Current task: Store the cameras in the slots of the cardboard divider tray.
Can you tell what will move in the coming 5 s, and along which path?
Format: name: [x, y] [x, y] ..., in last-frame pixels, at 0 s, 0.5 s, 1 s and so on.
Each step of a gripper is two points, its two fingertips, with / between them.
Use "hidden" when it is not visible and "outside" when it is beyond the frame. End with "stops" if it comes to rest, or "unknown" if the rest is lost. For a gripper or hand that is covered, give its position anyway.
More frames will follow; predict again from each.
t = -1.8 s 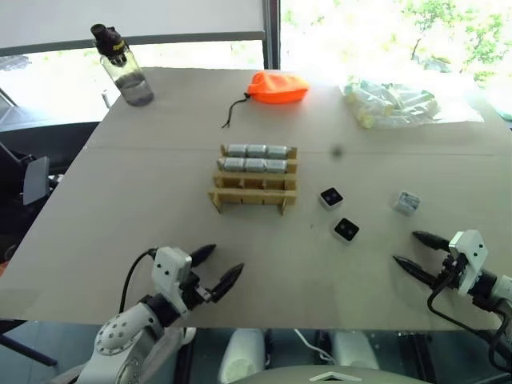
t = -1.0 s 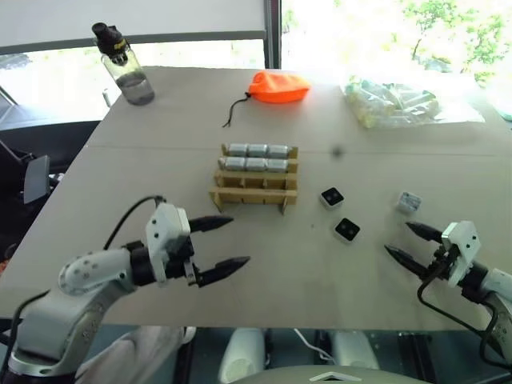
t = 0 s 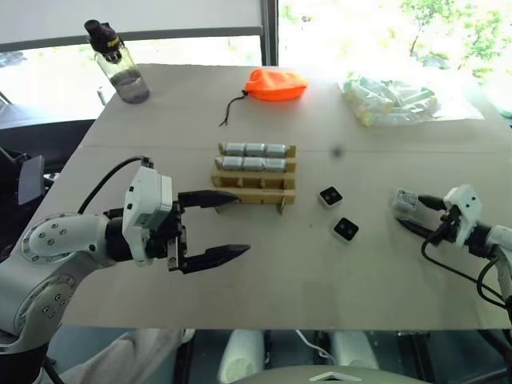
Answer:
small silver cube camera: [406, 201] [404, 201] [398, 200] [348, 196] [287, 191] [255, 188] [256, 194] [256, 196] [243, 185] [232, 173] [231, 168]
left gripper: [239, 198]/[250, 246] [236, 199]/[248, 248] [233, 199]/[246, 245] [239, 191]/[249, 232] [246, 182]/[254, 215] [250, 176]/[256, 205] [255, 182]/[256, 197] [257, 185]/[255, 194] [243, 175]/[241, 186] [231, 163]/[235, 176] [230, 159]/[237, 173]
right gripper: [415, 197]/[395, 218] [406, 189]/[393, 213] [398, 189]/[389, 210] [344, 185]/[344, 203] [279, 180]/[288, 196] [245, 177]/[258, 192] [246, 180]/[259, 198] [242, 178]/[260, 205] [271, 167]/[279, 203] [309, 195]/[301, 230] [325, 218]/[311, 249]

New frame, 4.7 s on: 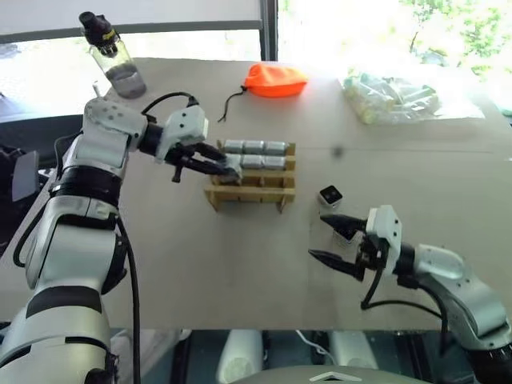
left gripper: [229, 160]/[236, 174] [230, 158]/[237, 172] [223, 158]/[230, 172] [224, 162]/[230, 177] [231, 166]/[238, 182] [237, 158]/[230, 189] [225, 129]/[221, 166] [208, 151]/[212, 189] [213, 180]/[218, 220] [218, 210]/[225, 252] [231, 209]/[235, 252]
right gripper: [319, 217]/[308, 250] [329, 219]/[313, 249] [333, 217]/[316, 246] [333, 214]/[316, 243] [339, 210]/[322, 238] [343, 205]/[324, 233] [353, 209]/[335, 236] [364, 215]/[349, 242] [356, 216]/[341, 241] [349, 217]/[334, 241] [340, 214]/[331, 232]

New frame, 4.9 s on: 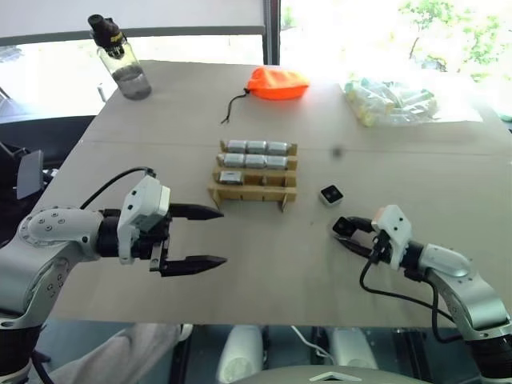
black-faced silver cube camera: [343, 229] [324, 205] [293, 200] [277, 202] [267, 191] [257, 177] [253, 170] [253, 174] stops
left gripper: [224, 214]/[227, 259] [261, 188]/[268, 224] [281, 185]/[283, 216] [284, 189]/[284, 214] [274, 180]/[276, 202] [262, 168]/[266, 186] [254, 160]/[262, 178] [257, 164]/[263, 181] [258, 168]/[264, 183] [261, 159]/[260, 187] [262, 149]/[259, 188]
right gripper: [345, 218]/[334, 236] [319, 194]/[320, 216] [286, 192]/[292, 209] [272, 197]/[280, 213] [288, 197]/[287, 219] [310, 197]/[297, 226] [333, 201]/[310, 231] [335, 204]/[310, 233] [335, 205]/[310, 234] [335, 203]/[311, 232] [346, 182]/[318, 206]

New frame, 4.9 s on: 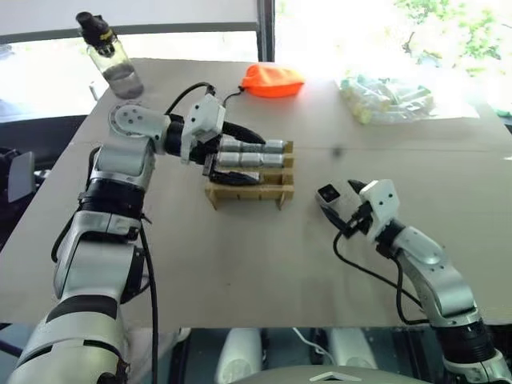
black-faced silver cube camera: [328, 195] [328, 195] [323, 194] [287, 180] [270, 179] [258, 180] [255, 185] [264, 176] [270, 169] [270, 174] [270, 175]
left gripper: [266, 142]/[261, 182] [246, 174]/[251, 213] [248, 166]/[258, 204] [257, 154]/[263, 191] [260, 159]/[263, 186] [260, 168]/[261, 184] [260, 173]/[262, 188] [267, 165]/[271, 181] [272, 158]/[277, 174] [274, 162]/[278, 178] [274, 164]/[278, 180]
right gripper: [347, 180]/[320, 206] [340, 190]/[312, 206] [334, 188]/[316, 201] [290, 173]/[290, 189] [271, 171]/[275, 187] [258, 172]/[263, 187] [252, 166]/[264, 190] [281, 173]/[276, 209] [323, 190]/[300, 220] [345, 200]/[316, 222] [341, 202]/[313, 229]

